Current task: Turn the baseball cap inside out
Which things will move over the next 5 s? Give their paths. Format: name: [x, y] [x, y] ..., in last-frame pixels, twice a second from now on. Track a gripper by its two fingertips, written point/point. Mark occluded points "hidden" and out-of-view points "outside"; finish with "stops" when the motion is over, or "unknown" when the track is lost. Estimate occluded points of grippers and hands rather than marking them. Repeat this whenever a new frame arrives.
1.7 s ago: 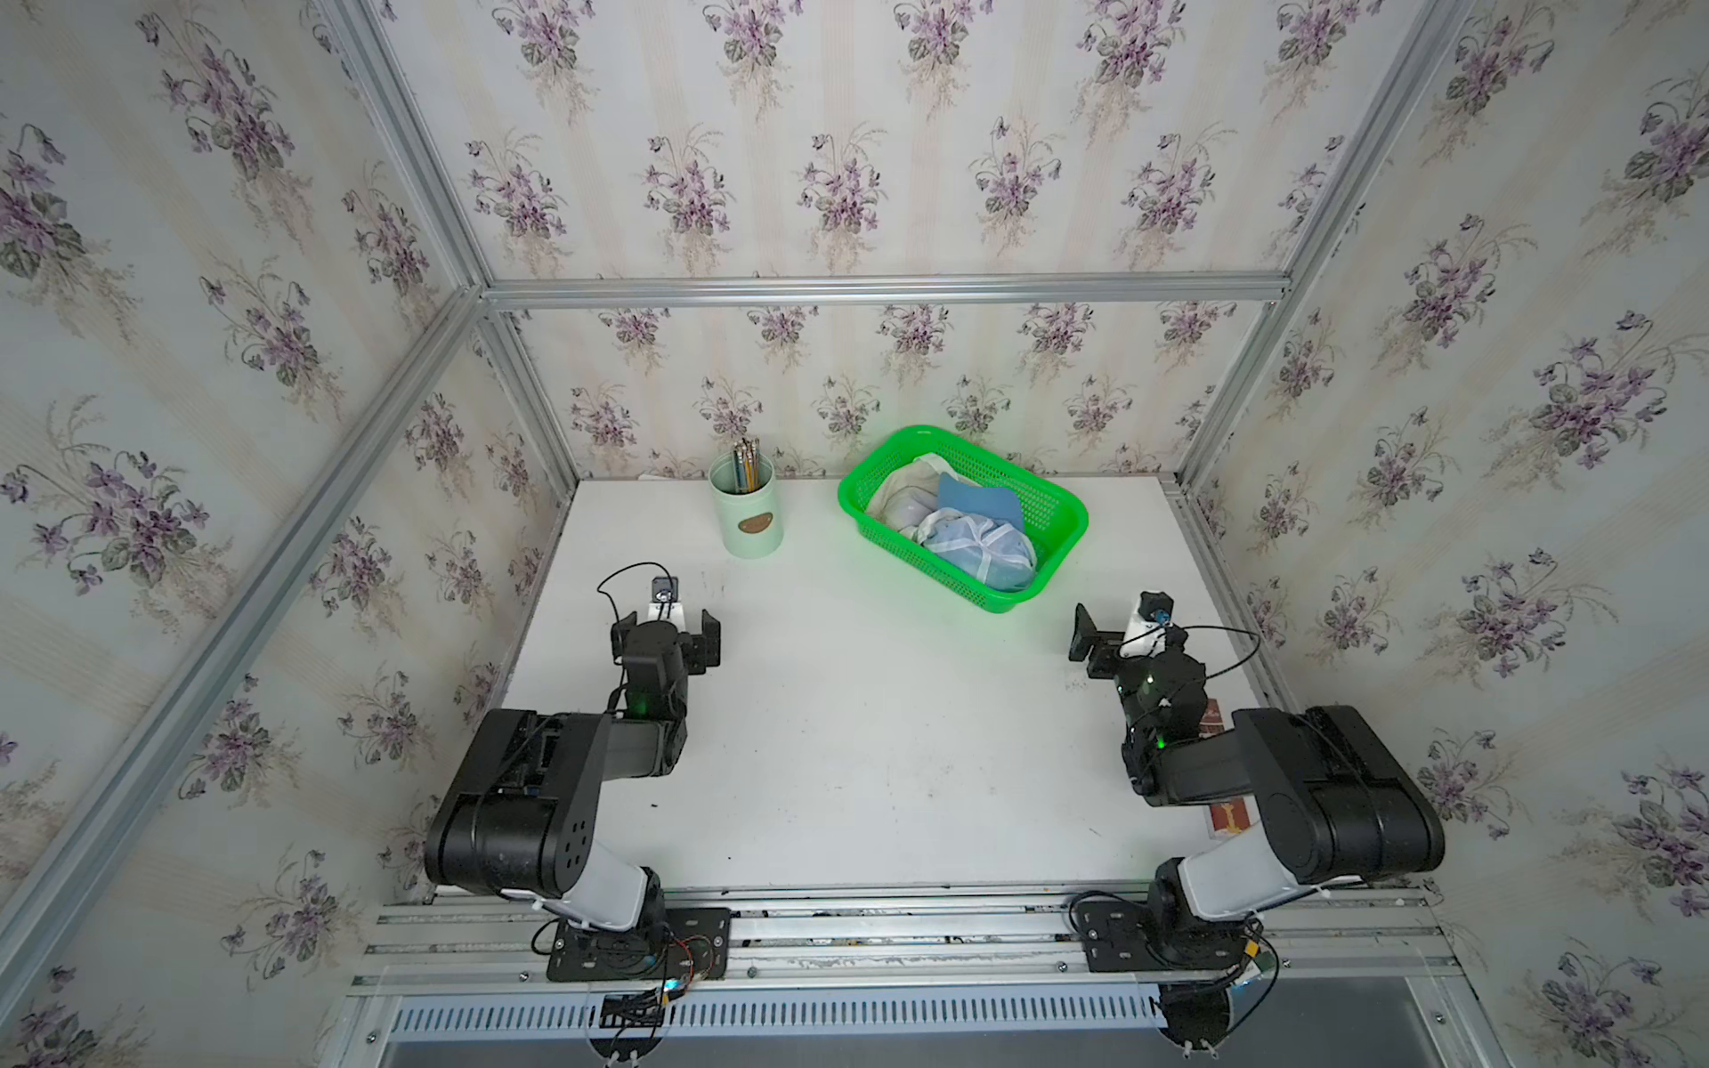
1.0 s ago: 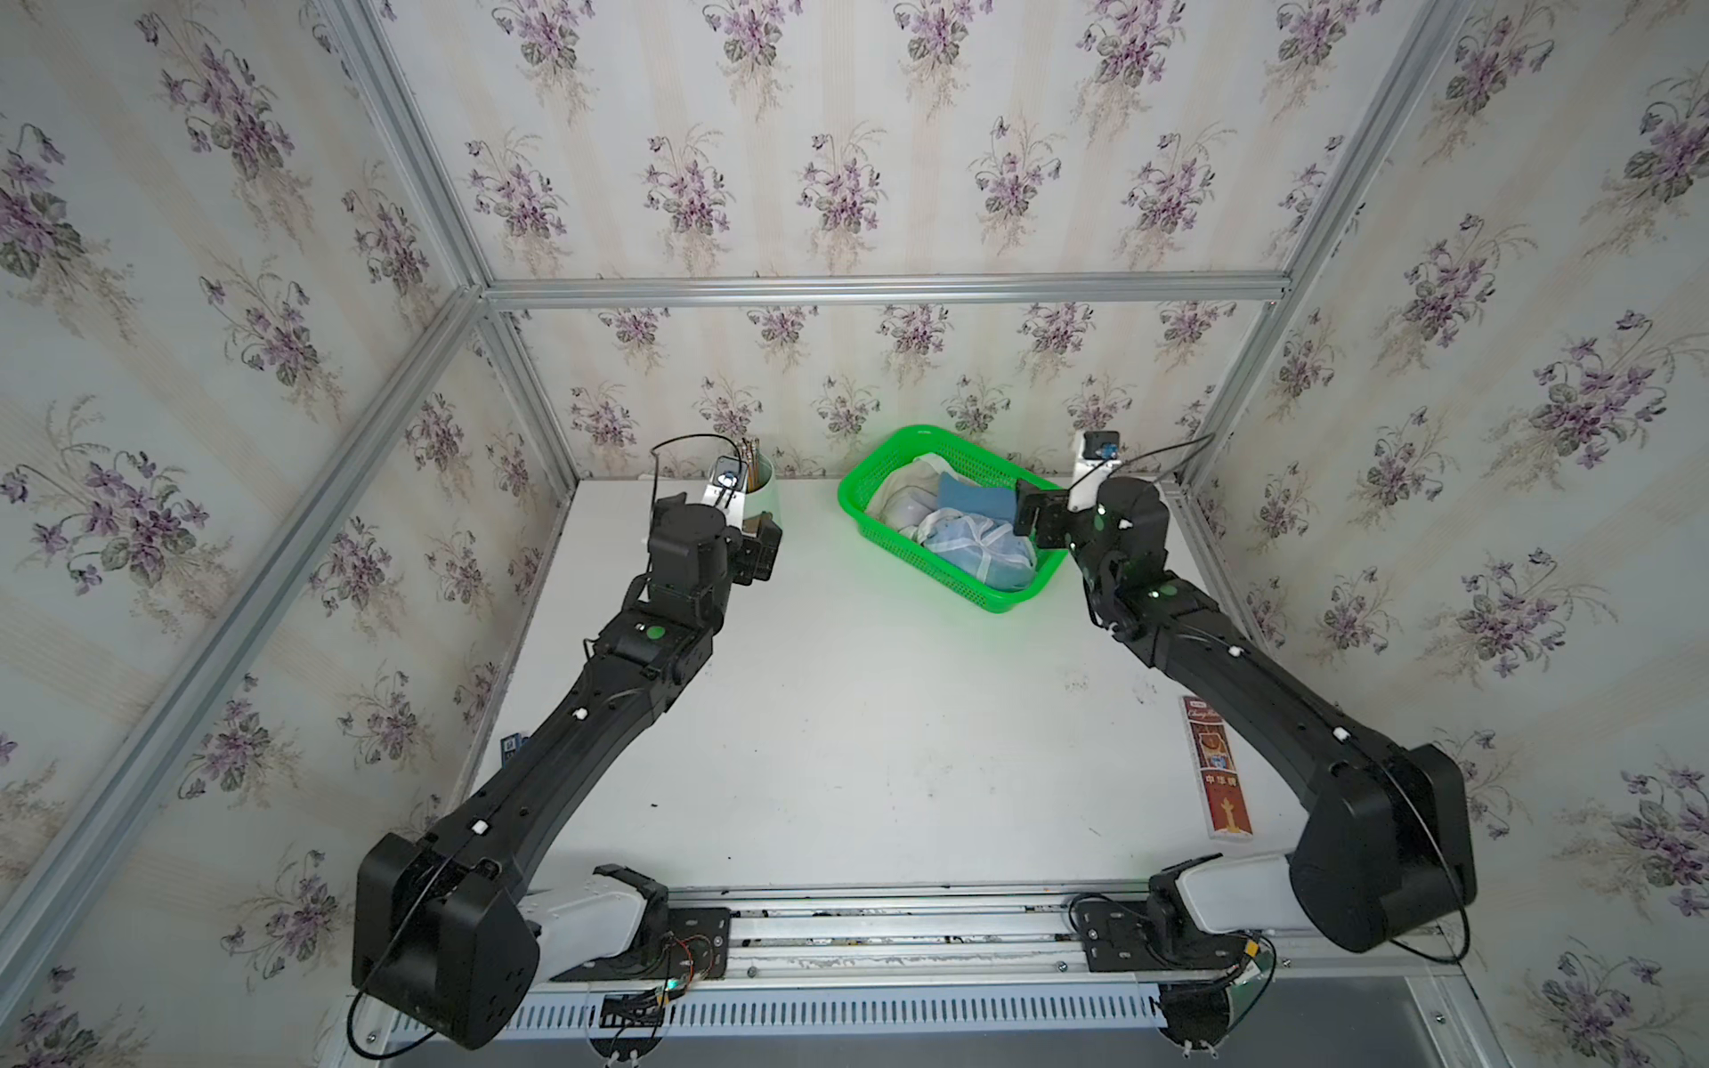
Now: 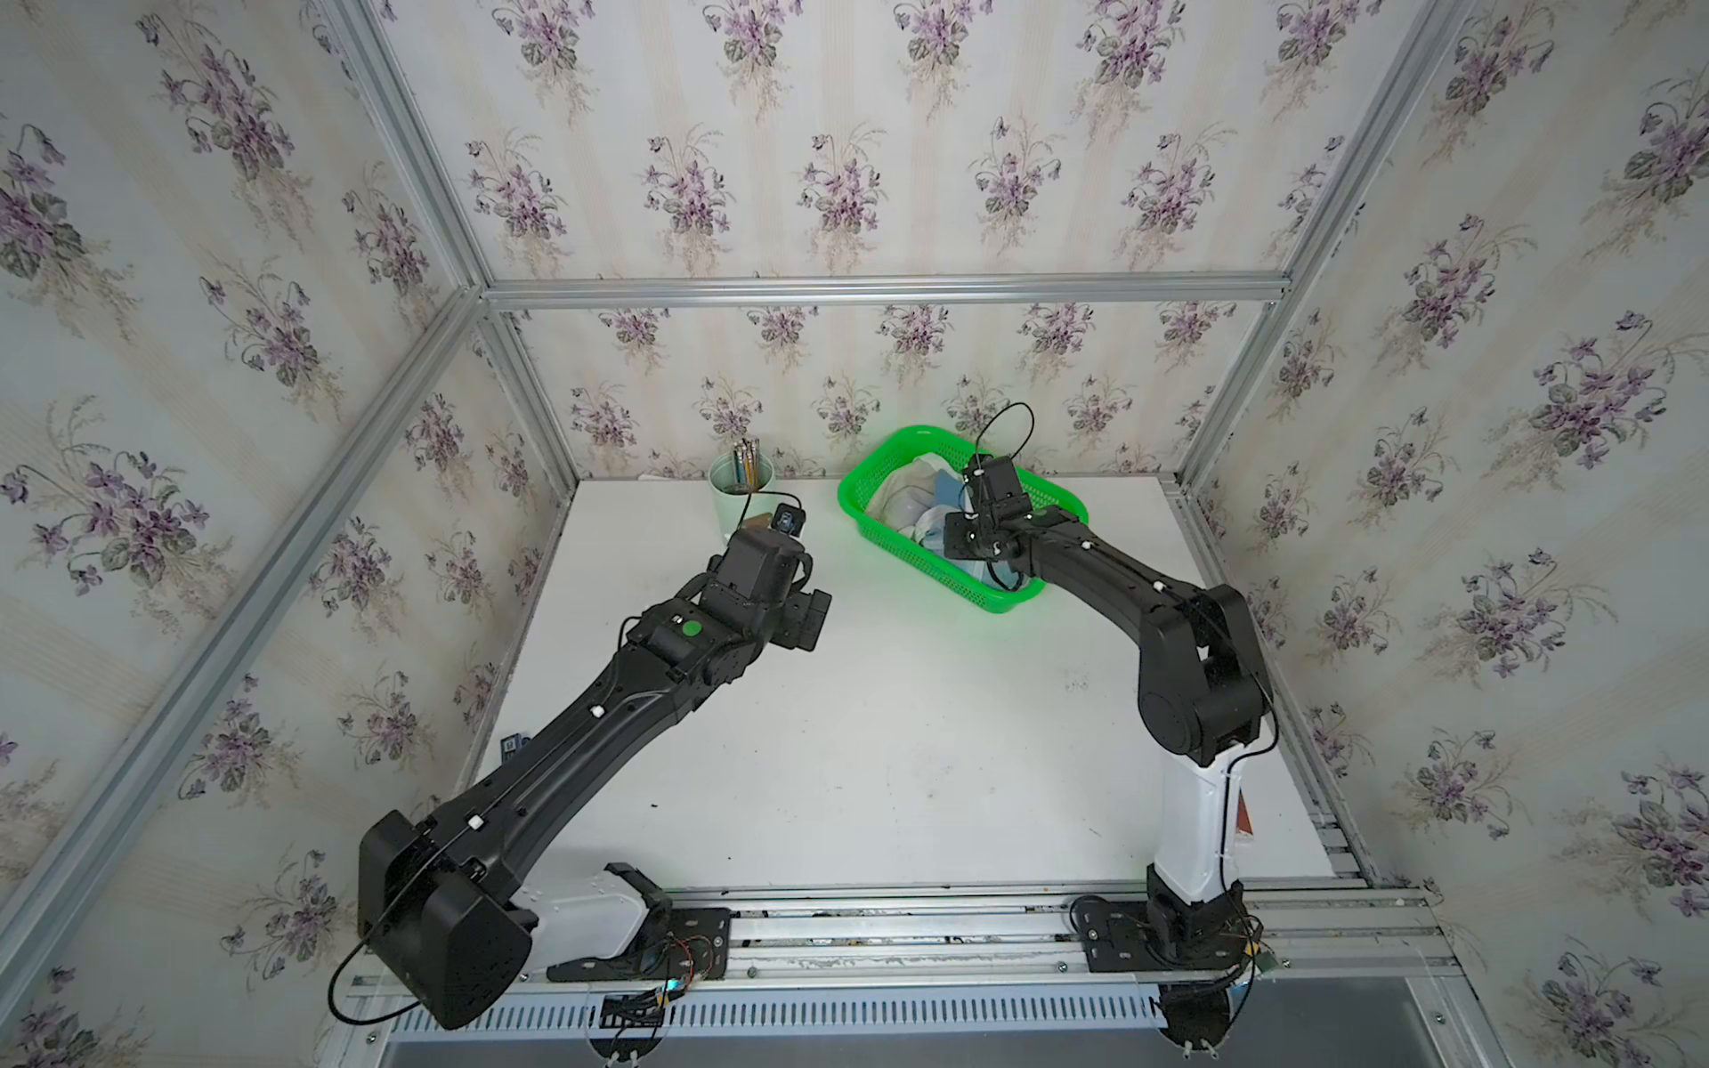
blue baseball cap: [975, 531] [930, 529] [870, 653] [855, 688] [854, 687] [863, 685] [874, 676] [869, 656] [864, 637] [857, 643] [849, 653]
robot's left gripper: [743, 574]/[812, 598] [740, 562]/[813, 579] [730, 602]/[801, 601] [742, 690]/[807, 676] [769, 683]/[818, 663] [795, 672]/[818, 662] [817, 657]/[819, 656] [813, 608]/[816, 607] [801, 581]/[804, 580] [819, 559]/[822, 559] [811, 592]/[814, 591]
robot's right gripper: [951, 535]/[965, 536] [954, 498]/[957, 498] [884, 665]/[887, 663] [856, 720]/[871, 710] [852, 715]/[881, 697] [884, 692]/[916, 676] [906, 689]/[939, 675] [916, 687]/[946, 676] [916, 694]/[941, 677] [947, 685]/[985, 661] [914, 684]/[941, 659]

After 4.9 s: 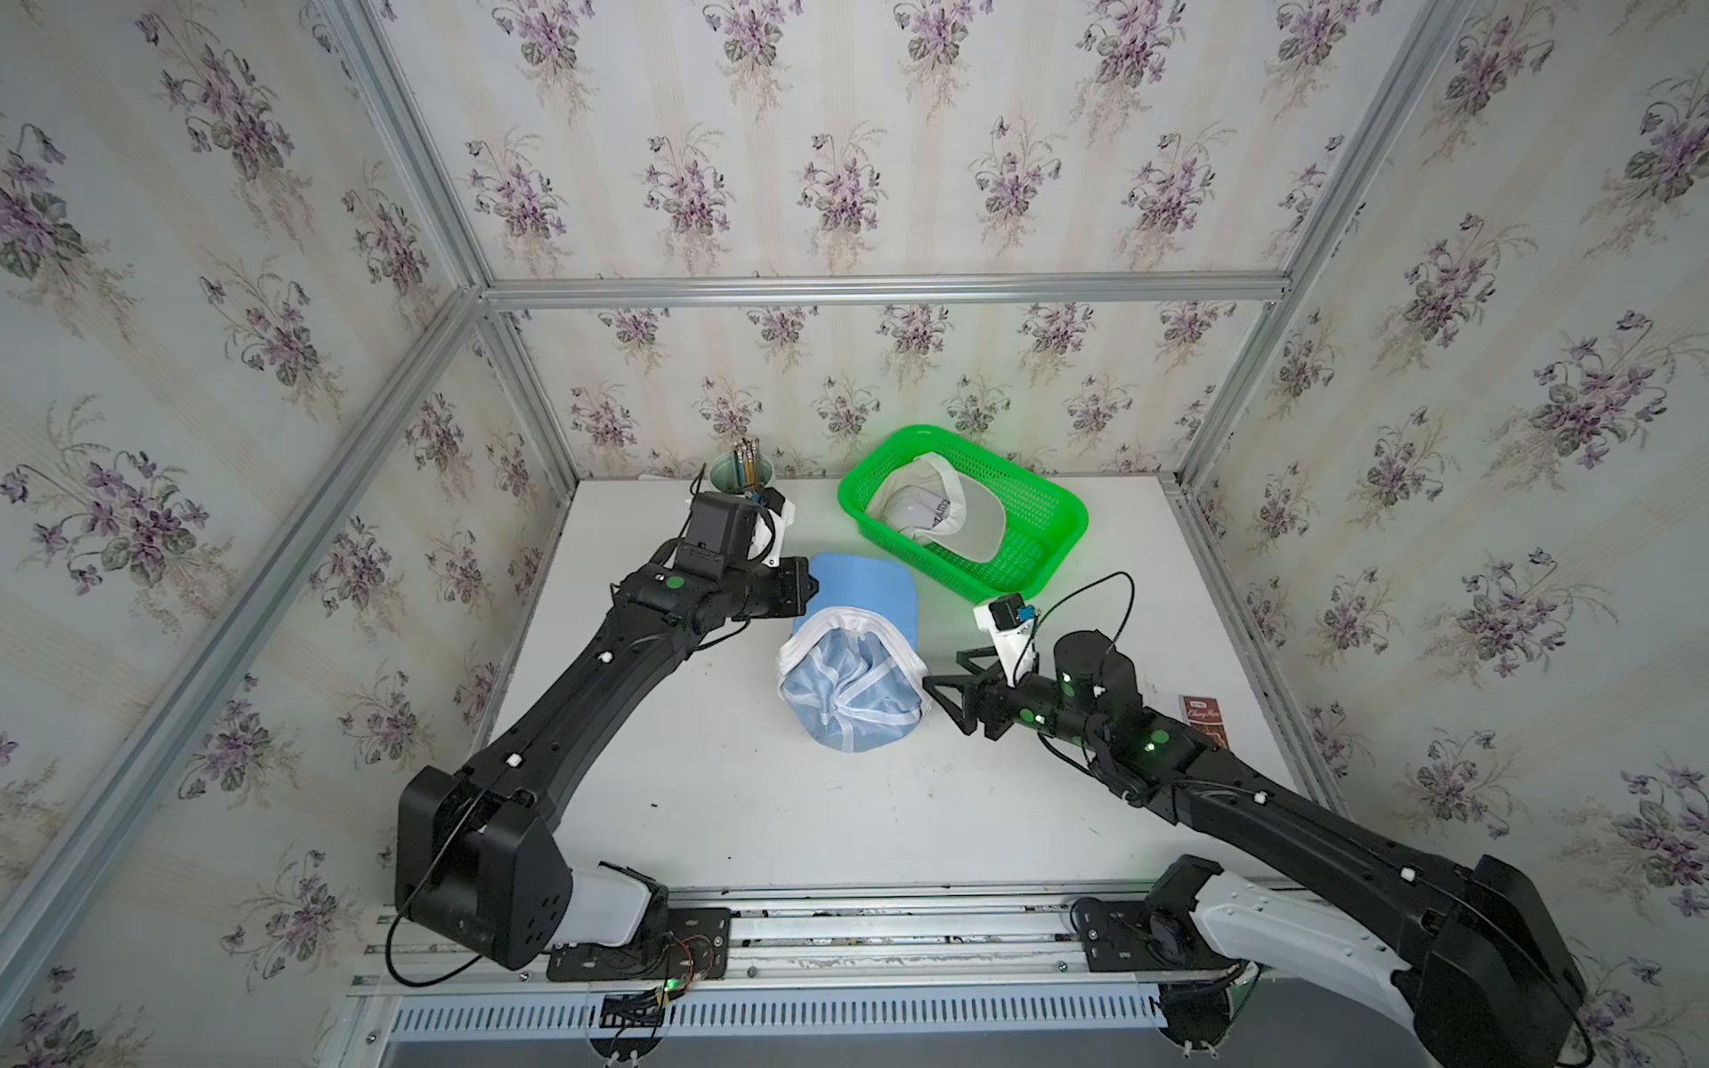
blue baseball cap: [852, 654] [839, 649] [841, 641] [871, 633] [889, 625] [905, 617] [886, 640] [870, 661] [864, 664] [871, 649] [863, 643]
robot's left gripper: [813, 586]/[816, 586] [786, 596]/[789, 595] [796, 600]/[799, 600] [833, 588]/[836, 590] [860, 584]/[863, 586] [792, 544]/[856, 556] [769, 631]/[824, 599] [786, 647]/[822, 590] [808, 644]/[825, 612] [848, 614]/[849, 612] [831, 628]/[833, 627]
robot's right gripper: [924, 682]/[956, 658] [864, 731]/[877, 714] [832, 694]/[856, 675] [927, 624]/[963, 615] [925, 622]/[929, 620] [944, 605]/[948, 604] [918, 630]/[923, 628] [873, 649]/[877, 647] [845, 662]/[849, 660] [846, 689]/[875, 666] [916, 633]/[952, 618]

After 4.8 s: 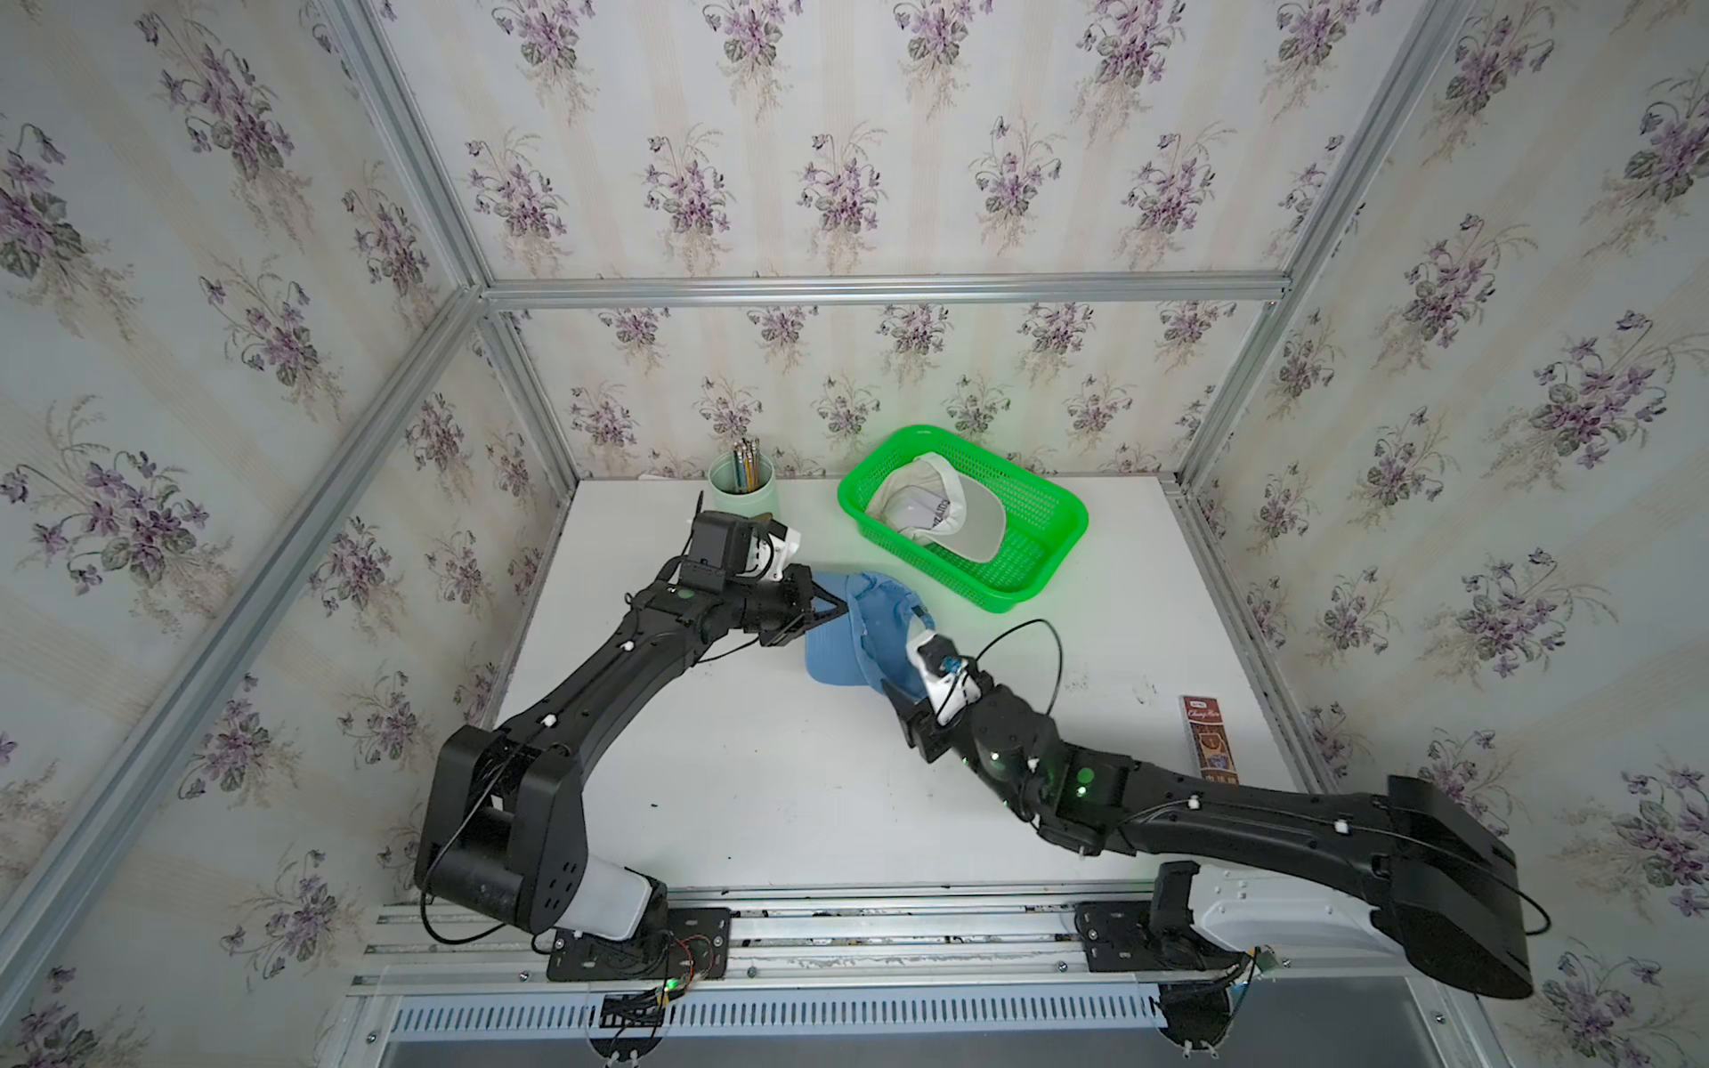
blue baseball cap: [868, 633] [855, 658] [854, 665] [854, 667] [841, 670] [847, 693] [851, 698] [859, 691] [868, 662] [876, 632] [877, 634]
robot's left gripper: [843, 610]/[845, 608] [825, 642]/[828, 641] [825, 645]/[828, 644] [827, 651]/[829, 650] [804, 650]/[806, 648] [800, 672]/[806, 668] [799, 650]/[805, 646] [801, 652]/[803, 650] [792, 628]/[793, 626] [805, 606]/[805, 605] [807, 618]/[808, 617]
robot's right gripper: [884, 681]/[923, 653] [882, 665]/[909, 653] [860, 669]/[885, 662] [855, 671]/[877, 668] [878, 644]/[881, 644] [918, 638]/[936, 634] [907, 671]/[935, 663] [923, 716]/[952, 712] [955, 671]/[957, 671] [959, 632]/[975, 636] [954, 622]/[977, 624]

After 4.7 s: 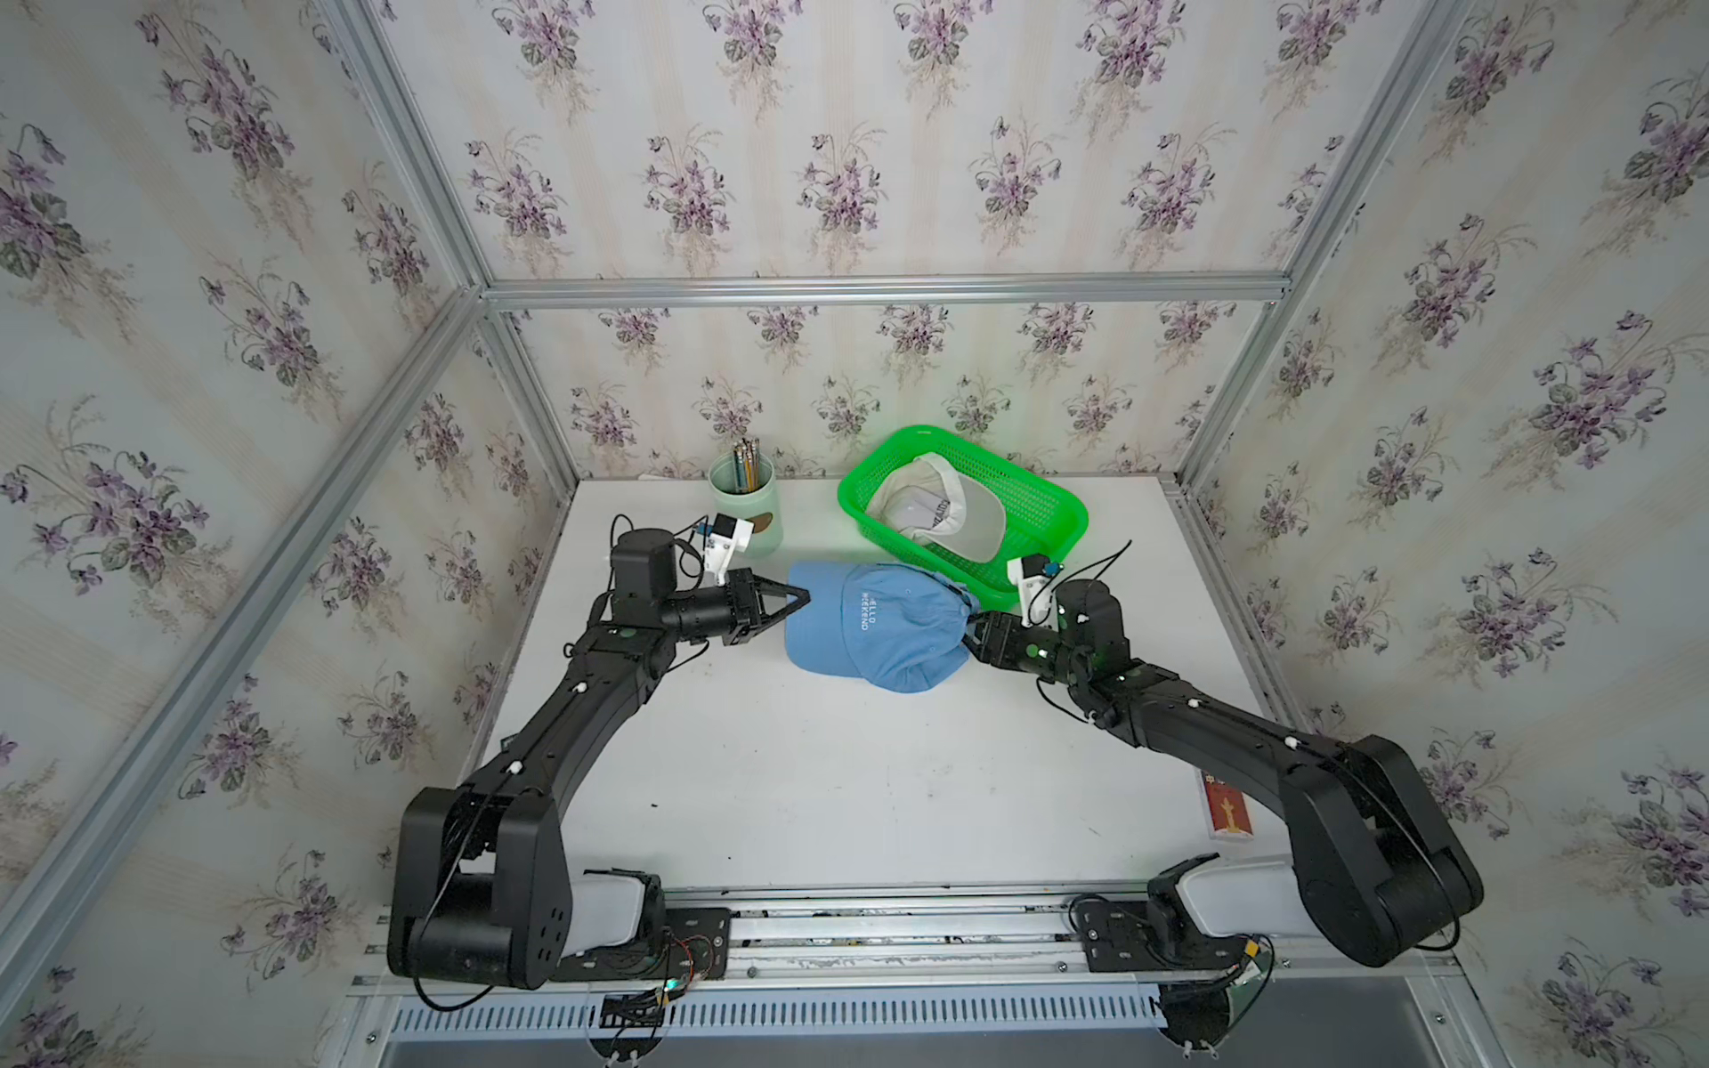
blue baseball cap: [879, 625] [875, 640] [877, 649] [887, 639] [884, 609] [864, 594] [844, 598] [842, 596] [852, 590] [853, 593] [846, 603]
robot's left gripper: [807, 599]/[808, 597] [807, 617]/[808, 616] [806, 614]/[807, 613] [809, 608]/[810, 607] [794, 571]/[794, 570] [783, 552]/[784, 551] [770, 573]/[772, 572] [770, 569]/[771, 568] [777, 565]/[778, 564] [769, 577]/[770, 575] [763, 578]/[763, 576]
robot's right gripper: [954, 624]/[974, 628] [948, 633]/[968, 632] [954, 650]/[961, 648] [975, 634]/[975, 633] [997, 604]/[995, 603] [993, 609]/[997, 609] [946, 629]/[965, 625] [909, 646]/[932, 648] [895, 631]/[907, 630] [923, 629]/[924, 626] [934, 635]/[932, 631]

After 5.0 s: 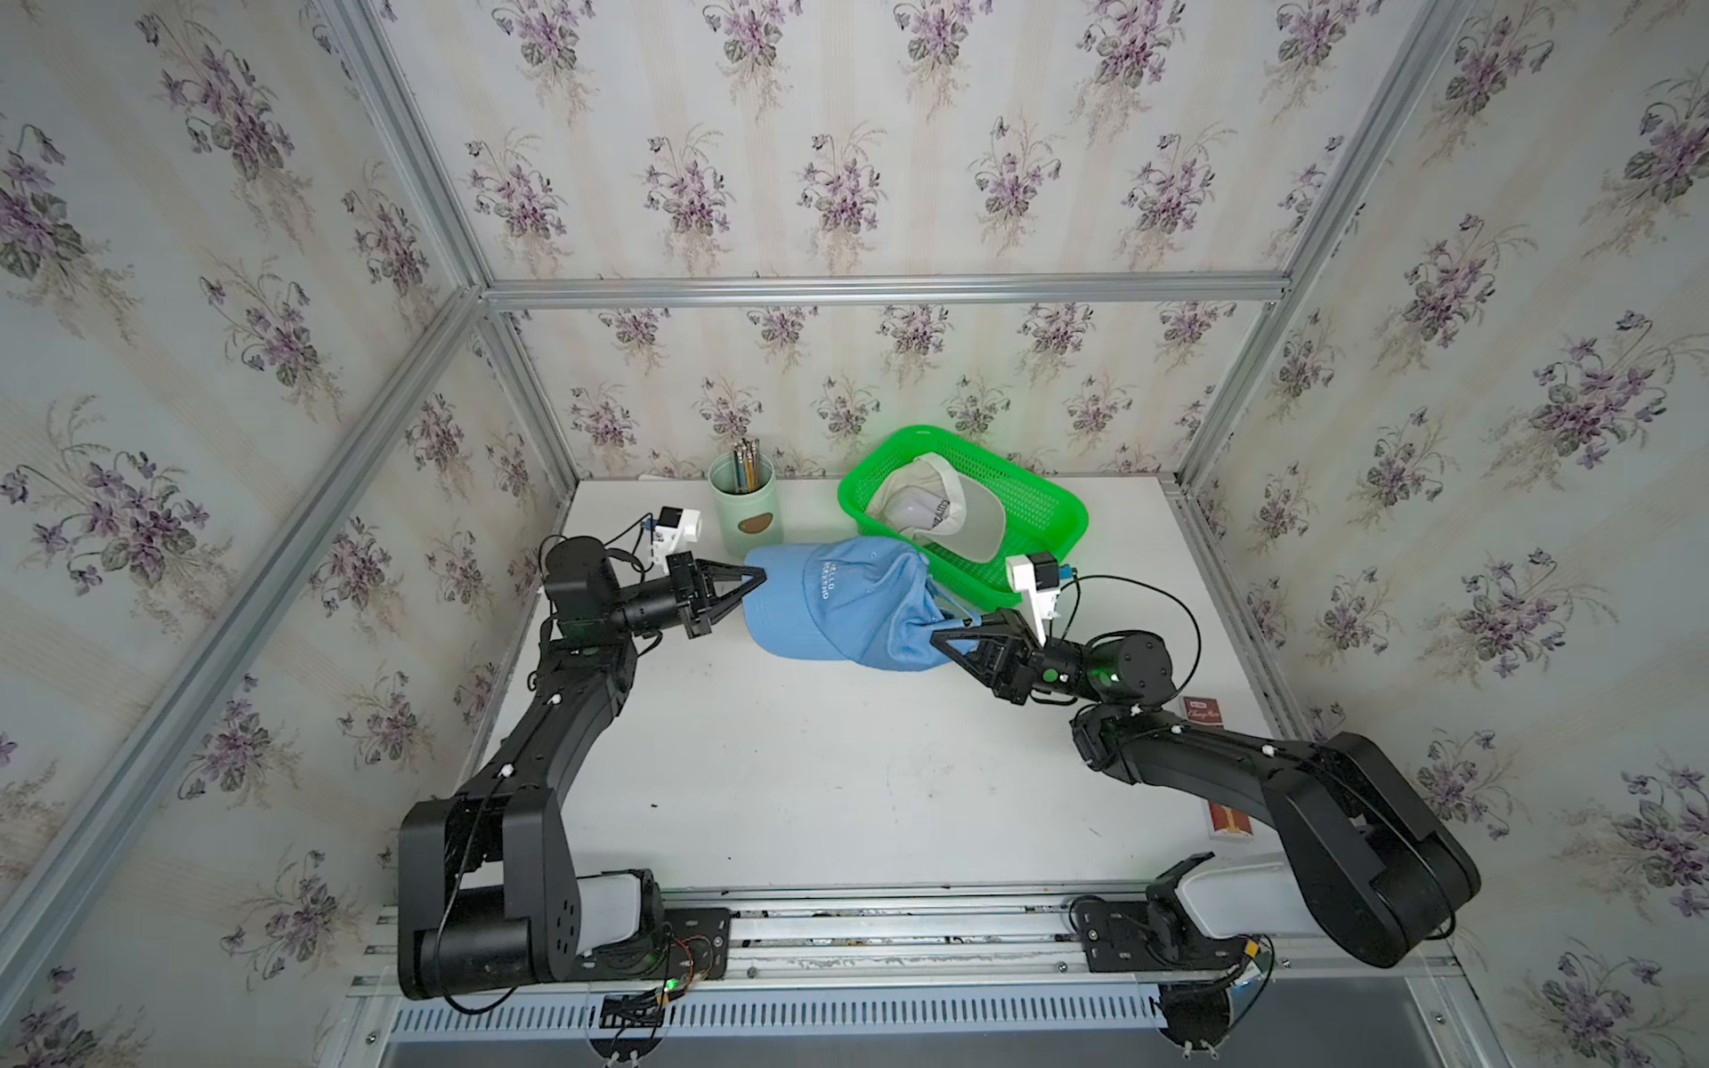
blue baseball cap: [846, 603] [846, 583] [844, 581] [836, 605] [831, 625] [836, 624] [847, 620] [874, 607] [895, 595] [901, 579] [894, 566]
robot's left gripper: [763, 578]/[763, 576] [759, 573]/[758, 571] [761, 560]/[762, 559] [764, 586]/[766, 586] [763, 588]/[765, 586] [766, 587]/[768, 586] [774, 588]/[774, 587] [785, 579]/[785, 578] [802, 558]/[802, 558] [800, 533]/[800, 534] [801, 500]/[801, 501]
robot's right gripper: [934, 635]/[932, 631] [941, 594]/[949, 589] [962, 584]/[987, 578] [932, 619]/[964, 603] [932, 641]/[964, 624] [919, 633]/[951, 616] [923, 613]/[932, 608] [972, 601]/[973, 599] [1000, 580]/[999, 579] [1018, 562]/[1015, 561] [994, 579]/[991, 577]

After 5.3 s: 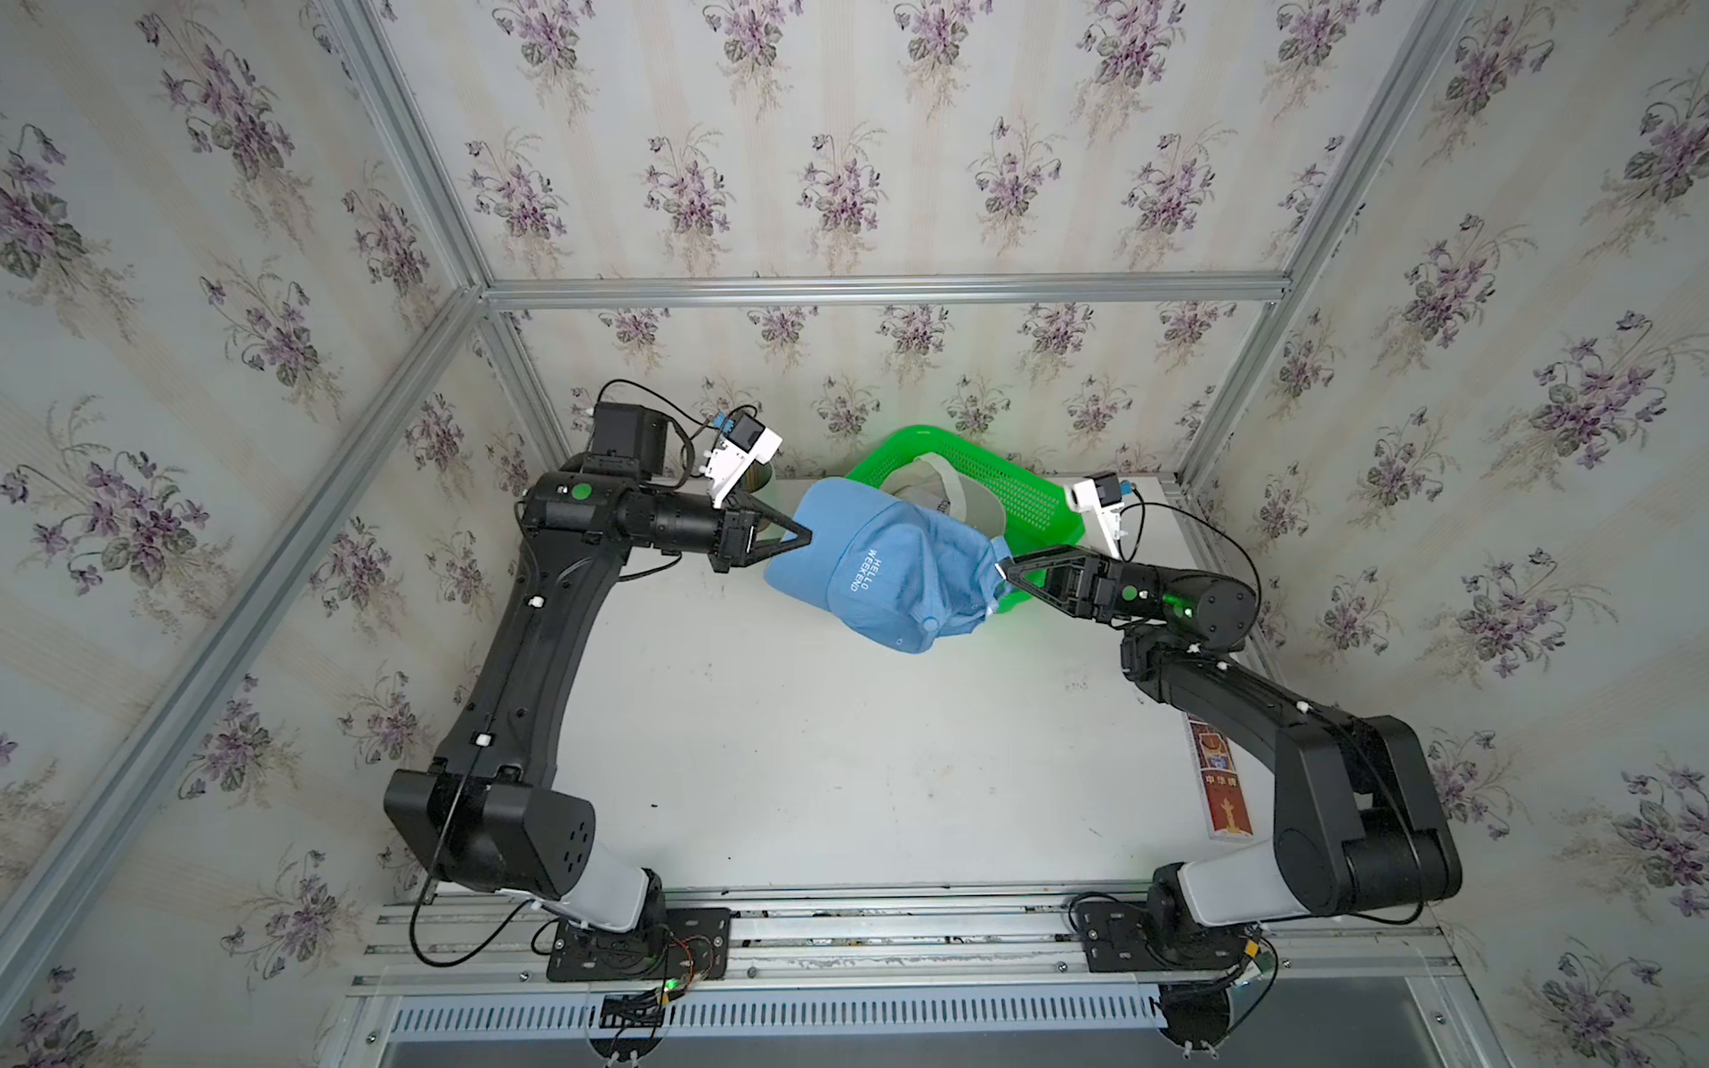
blue baseball cap: [887, 563] [860, 606] [892, 609] [948, 606] [944, 623] [922, 630] [930, 625] [935, 622] [933, 622] [927, 621] [919, 617]
robot's left gripper: [807, 533]/[808, 534] [838, 610]/[840, 613] [904, 667]/[904, 671] [957, 693]/[956, 695] [952, 707]/[951, 709] [940, 699]/[939, 700] [942, 703]/[941, 704] [946, 704]/[945, 705] [947, 704]/[946, 705] [940, 698]/[939, 699] [933, 697]/[932, 699]
robot's right gripper: [1008, 571]/[999, 566] [1012, 521]/[1017, 522] [972, 547]/[990, 550] [932, 596]/[953, 592] [905, 590]/[920, 586] [862, 626]/[877, 620] [898, 588]/[912, 584] [910, 571]/[921, 568] [895, 561]/[904, 559] [863, 557]/[872, 555] [891, 534]/[905, 533]

